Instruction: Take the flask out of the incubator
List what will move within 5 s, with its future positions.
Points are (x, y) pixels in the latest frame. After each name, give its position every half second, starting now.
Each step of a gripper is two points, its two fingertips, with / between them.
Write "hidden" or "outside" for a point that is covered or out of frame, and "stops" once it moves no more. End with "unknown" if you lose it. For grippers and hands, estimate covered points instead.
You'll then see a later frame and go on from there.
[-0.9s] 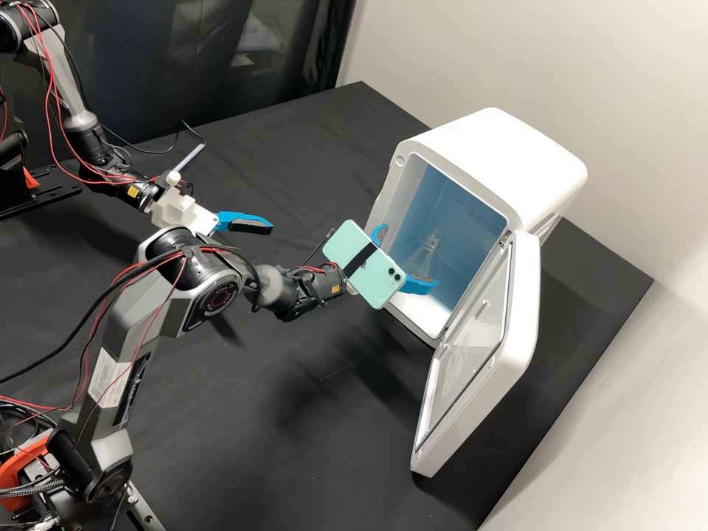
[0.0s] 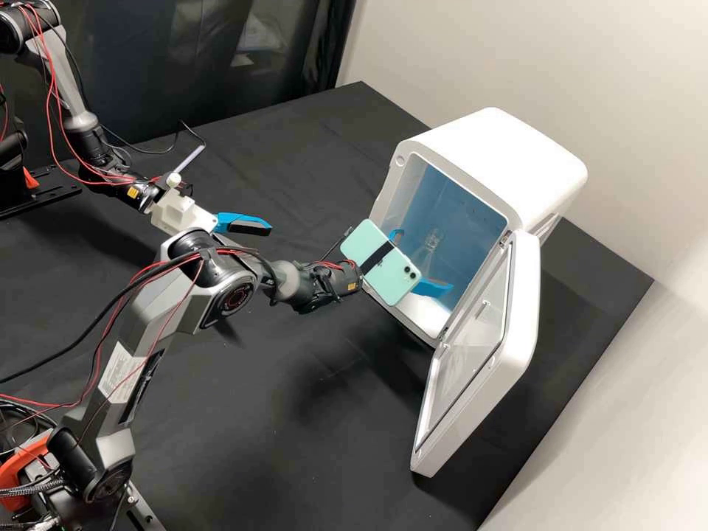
clear glass flask: (420, 262) (420, 262) (420, 262) (421, 263) (421, 263) (421, 263) (426, 270) (428, 273) (428, 274) (424, 276) (416, 283)
right gripper: (404, 231)/(455, 287) (414, 231)/(464, 285) (423, 232)/(471, 286) (424, 233)/(468, 280) (424, 234)/(465, 274) (425, 236)/(461, 267) (431, 245)/(455, 266) (433, 247)/(452, 265) (431, 247)/(449, 265) (426, 249)/(444, 268) (416, 254)/(435, 276)

